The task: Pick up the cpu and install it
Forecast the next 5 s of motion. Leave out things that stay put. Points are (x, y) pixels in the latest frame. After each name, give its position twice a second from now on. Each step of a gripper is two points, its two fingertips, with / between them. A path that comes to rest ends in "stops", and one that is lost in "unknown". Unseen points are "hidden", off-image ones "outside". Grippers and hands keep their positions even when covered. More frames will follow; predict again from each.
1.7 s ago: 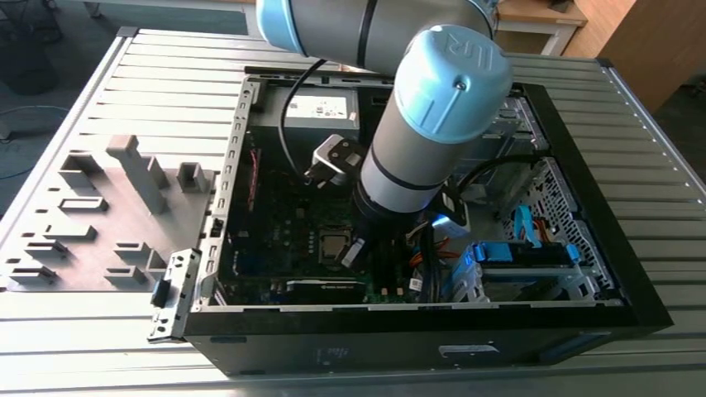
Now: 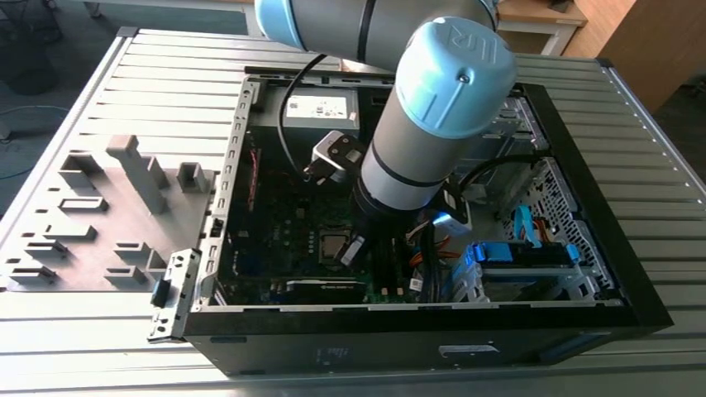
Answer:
gripper: (361, 259)/(361, 259) (361, 257)/(361, 257) (361, 255)/(361, 255) (361, 251)/(361, 252) (361, 247)/(361, 247) (362, 246)/(361, 247) (362, 244)/(362, 244) stops

